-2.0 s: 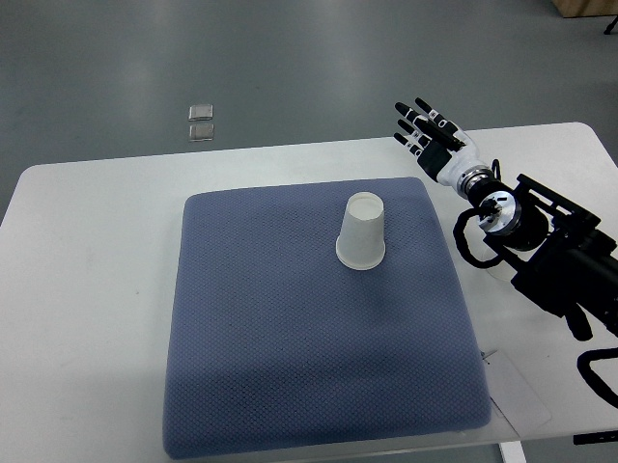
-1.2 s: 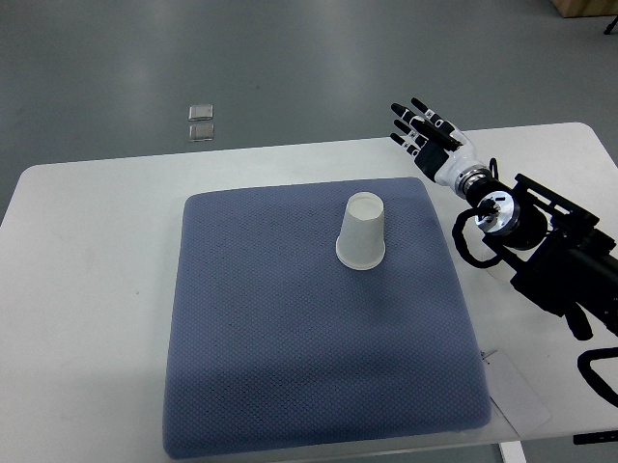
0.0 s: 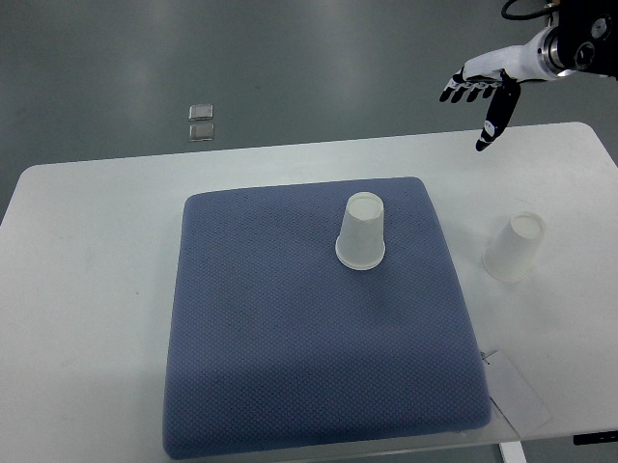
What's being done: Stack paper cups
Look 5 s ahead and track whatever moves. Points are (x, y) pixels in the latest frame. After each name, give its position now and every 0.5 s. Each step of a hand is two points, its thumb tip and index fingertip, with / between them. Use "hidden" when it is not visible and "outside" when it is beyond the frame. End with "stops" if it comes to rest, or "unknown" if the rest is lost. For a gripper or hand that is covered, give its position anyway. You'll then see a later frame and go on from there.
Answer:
white paper cup: (513, 248) (513, 248) (513, 248) (513, 248) (513, 248) (513, 248) (513, 248) (513, 248) (508, 228) (492, 176) (501, 125)
five-fingered robot hand: (479, 149)/(442, 99) (569, 175)/(512, 142) (548, 188)/(501, 148) (539, 222)/(501, 179) (535, 244)/(502, 199) (534, 251)/(503, 209) (531, 256)/(504, 218) (529, 250)/(507, 223) (526, 229)/(505, 202) (510, 177)/(492, 149) (521, 126)/(499, 97)

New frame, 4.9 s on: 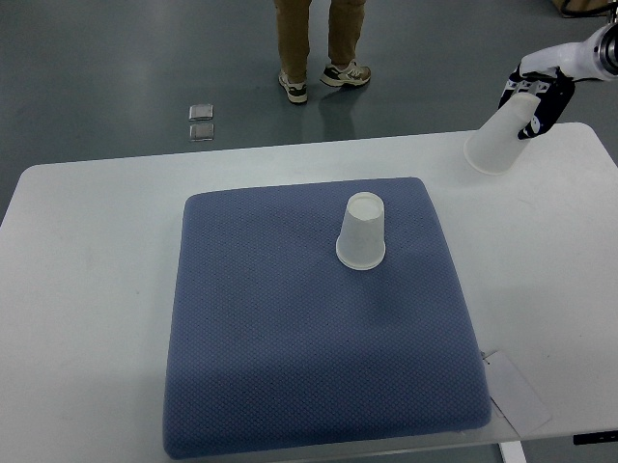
white paper cup: (500, 135) (503, 87) (425, 116) (347, 146) (353, 158) (358, 170) (363, 178) (365, 181) stops
five-fingered robot hand: (520, 136)/(500, 107) (525, 86)/(495, 58) (445, 114)/(412, 88) (364, 142)/(329, 118) (370, 154)/(335, 131) (375, 167)/(342, 144) (379, 176)/(347, 152) (381, 178)/(349, 155) (382, 180)/(351, 157) stops

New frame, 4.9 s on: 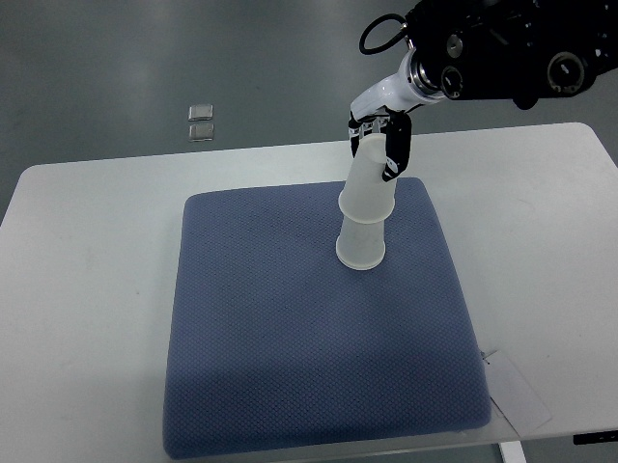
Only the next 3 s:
white paper cup: (369, 180) (369, 182) (365, 209) (362, 227) stops
five-fingered robot hand: (384, 178)/(354, 155) (387, 181)/(355, 157) (387, 179)/(352, 151) (367, 140)/(343, 101) (370, 77)/(374, 42) (420, 84)/(420, 51) (448, 121)/(433, 86)

